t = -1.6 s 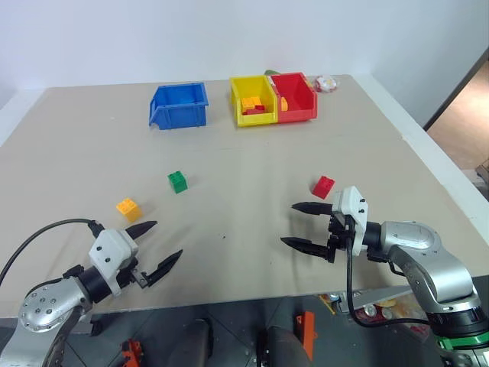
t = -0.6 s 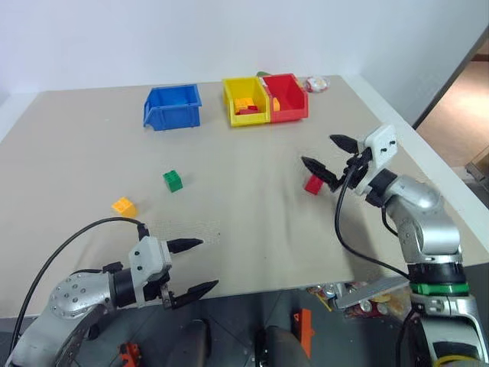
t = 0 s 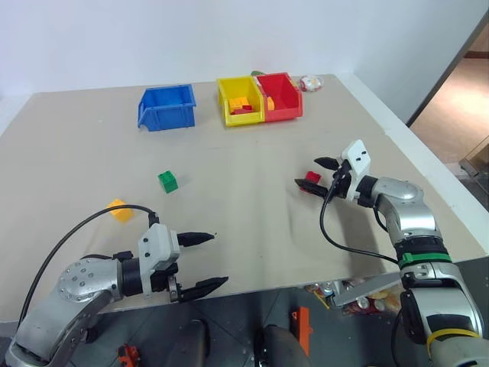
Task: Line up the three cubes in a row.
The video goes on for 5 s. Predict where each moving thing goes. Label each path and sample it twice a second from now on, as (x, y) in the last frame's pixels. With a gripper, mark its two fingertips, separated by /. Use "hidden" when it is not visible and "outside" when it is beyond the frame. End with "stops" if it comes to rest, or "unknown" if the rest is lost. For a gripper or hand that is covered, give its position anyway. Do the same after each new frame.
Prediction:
red cube: (311, 182) (308, 181) (292, 184) (239, 197) (235, 202) (235, 215) (235, 216) stops
green cube: (168, 182) (166, 182) (163, 182) (160, 183) (156, 184) (154, 184) (152, 185) (149, 185) stops
yellow cube: (120, 211) (118, 211) (115, 212) (111, 214) (107, 215) (105, 216) (102, 217) (100, 218) (98, 219) hidden (96, 218)
left gripper: (215, 236)/(229, 278) (210, 228)/(228, 266) (196, 221)/(219, 252) (154, 221)/(188, 234) (146, 224)/(181, 234) (147, 222)/(183, 232) (165, 223)/(196, 242) (155, 222)/(187, 241) (76, 199)/(122, 196) (85, 169)/(130, 164) (114, 179)/(154, 174)
right gripper: (313, 160)/(294, 180) (309, 168)/(294, 183) (292, 177)/(282, 190) (237, 188)/(234, 208) (234, 193)/(231, 213) (235, 205)/(232, 226) (235, 196)/(237, 223) (234, 183)/(239, 216) (226, 173)/(229, 210) (221, 171)/(222, 208) (222, 166)/(221, 201)

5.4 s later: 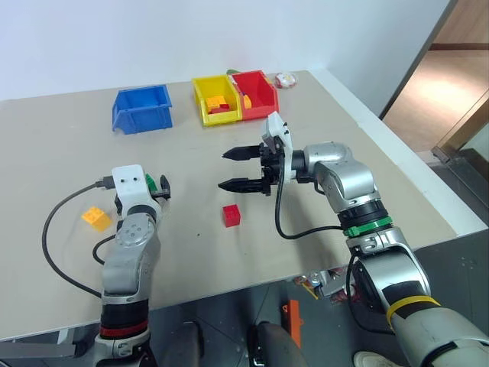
green cube: (146, 185) (146, 185) hidden (173, 170) (188, 185) (195, 208) (197, 223) (193, 226) stops
left gripper: (122, 181)/(163, 174) (127, 180)/(160, 175) (142, 181)/(166, 179) (158, 170)/(180, 170) (179, 179)/(198, 187) (189, 201)/(204, 215) (194, 213)/(207, 232) (196, 209)/(205, 237) (185, 202)/(194, 236) (73, 170)/(114, 174) (53, 198)/(92, 208)
right gripper: (222, 156)/(218, 185) (224, 152)/(218, 182) (225, 150)/(219, 181) (226, 151)/(220, 181) (229, 155)/(224, 186) (232, 160)/(230, 193) (236, 169)/(235, 202) (235, 172)/(237, 206) (237, 173)/(238, 206) (237, 171)/(238, 205) (232, 171)/(234, 204)

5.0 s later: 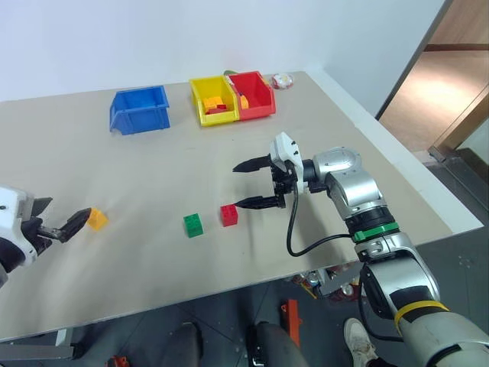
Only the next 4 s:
yellow cube: (95, 219) (89, 221) (102, 228) (118, 236) (132, 244) (137, 242) stops
left gripper: (53, 198)/(92, 208) (76, 196)/(109, 206) (101, 209)/(124, 220) (129, 223)/(142, 236) (152, 236)/(157, 251) (157, 234)/(160, 249) (157, 224)/(164, 250) (150, 201)/(165, 229) (133, 167)/(158, 188)
right gripper: (232, 171)/(234, 204) (239, 168)/(240, 201) (240, 173)/(243, 206) (241, 179)/(245, 213) (241, 183)/(247, 218) (244, 180)/(248, 215) (244, 179)/(248, 214) (247, 167)/(246, 200) (250, 148)/(244, 180)

